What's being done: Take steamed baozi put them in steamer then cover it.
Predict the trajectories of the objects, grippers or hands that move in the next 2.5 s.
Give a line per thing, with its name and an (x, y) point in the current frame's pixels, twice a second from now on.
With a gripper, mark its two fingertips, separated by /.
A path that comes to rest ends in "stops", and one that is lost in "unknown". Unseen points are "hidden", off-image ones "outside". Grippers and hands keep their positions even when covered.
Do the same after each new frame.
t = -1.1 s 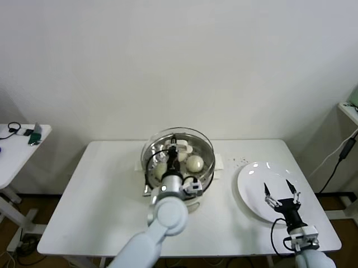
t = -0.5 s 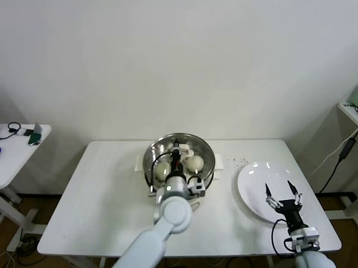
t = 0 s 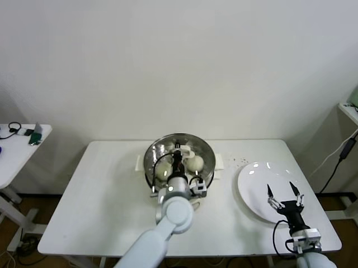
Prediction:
robot's left gripper: (177, 142)/(177, 143) (175, 142)/(175, 144) (172, 139)/(174, 150) (163, 139)/(168, 156) (124, 144)/(140, 158) (94, 159)/(119, 166)
robot's right gripper: (292, 183)/(269, 185) (292, 184)/(269, 186) (292, 184)/(270, 186) (290, 183)/(268, 185) (289, 183)/(266, 185) (283, 184)/(261, 187)

